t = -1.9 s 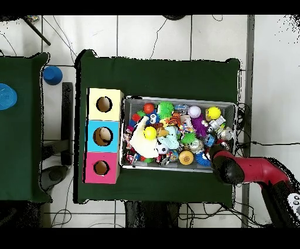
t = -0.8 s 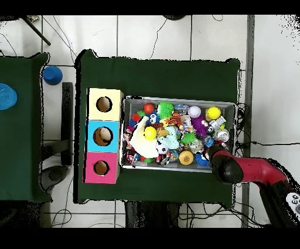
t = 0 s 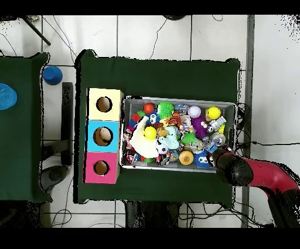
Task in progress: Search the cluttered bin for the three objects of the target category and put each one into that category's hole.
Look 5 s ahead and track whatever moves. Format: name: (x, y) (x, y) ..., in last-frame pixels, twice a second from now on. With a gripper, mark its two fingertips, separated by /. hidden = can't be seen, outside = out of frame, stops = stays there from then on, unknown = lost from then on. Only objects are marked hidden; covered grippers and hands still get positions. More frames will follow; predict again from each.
blue and silver candy packet: (213, 144) (213, 148) (212, 152) (202, 159) (185, 167) (167, 174) (154, 178) (141, 178) (131, 175) (123, 174) (119, 175)
gripper: (211, 151)/(216, 148) (214, 155)/(219, 152) (215, 158)/(220, 155) (206, 165)/(211, 163) (188, 175)/(194, 173) (171, 184)/(177, 181) (157, 188)/(164, 186) (144, 188)/(151, 187) (133, 185)/(140, 184) (124, 182)/(131, 182) (117, 185)/(123, 185)

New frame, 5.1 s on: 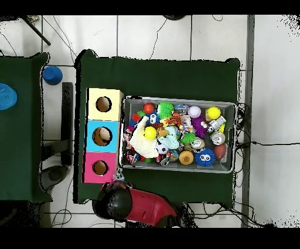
blue and silver candy packet: (119, 176) (120, 177) (120, 177) (120, 177) (120, 176) (120, 177) (119, 177) (118, 178) (115, 176) (114, 169) (113, 160)
gripper: (117, 186)/(123, 186) (117, 186)/(123, 186) (116, 186)/(122, 187) (116, 186)/(123, 187) (117, 186)/(123, 187) (117, 187)/(123, 188) (116, 187)/(122, 188) (114, 189)/(121, 191) (113, 190)/(119, 191) (110, 179)/(117, 180) (110, 170)/(117, 172)

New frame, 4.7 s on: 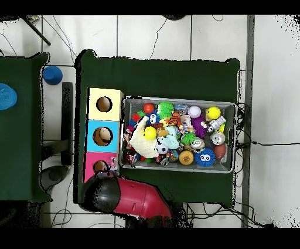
blue and silver candy packet: (113, 164) (112, 157) (112, 151) (110, 145) (107, 140) (106, 139) stops
gripper: (110, 175)/(116, 176) (110, 167)/(117, 168) (110, 159)/(117, 160) (108, 155)/(115, 156) (106, 150)/(113, 151) (106, 148)/(112, 150) stops

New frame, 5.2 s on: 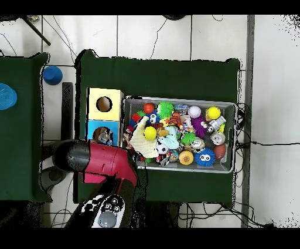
gripper: (105, 147)/(111, 149) (103, 146)/(110, 148) (102, 145)/(108, 147) (102, 145)/(108, 147) (99, 146)/(108, 149) (95, 148)/(105, 150) (95, 148)/(104, 151) (95, 148)/(105, 150) (96, 149)/(106, 151) (100, 146)/(110, 148) (101, 138)/(111, 141)

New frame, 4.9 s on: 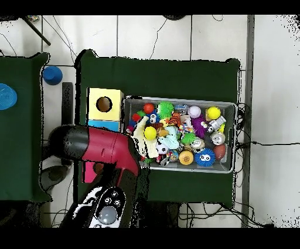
gripper: (101, 139)/(111, 142) (101, 135)/(110, 137) (101, 134)/(110, 136) (102, 130)/(112, 134) (115, 129)/(126, 133) (133, 138)/(143, 142) (137, 146)/(147, 150) (140, 147)/(150, 151) (150, 141)/(160, 144) (164, 145)/(173, 148) (175, 151)/(184, 154)

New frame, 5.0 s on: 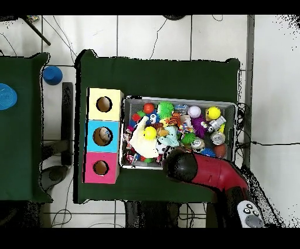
gripper: (175, 151)/(184, 154) (173, 147)/(182, 148) (170, 142)/(179, 142) (171, 139)/(180, 139) (173, 136)/(182, 136) (172, 134)/(181, 134) (170, 131)/(179, 130) (168, 127)/(177, 127) (168, 127)/(177, 127) (168, 130)/(177, 129) (171, 134)/(180, 134)

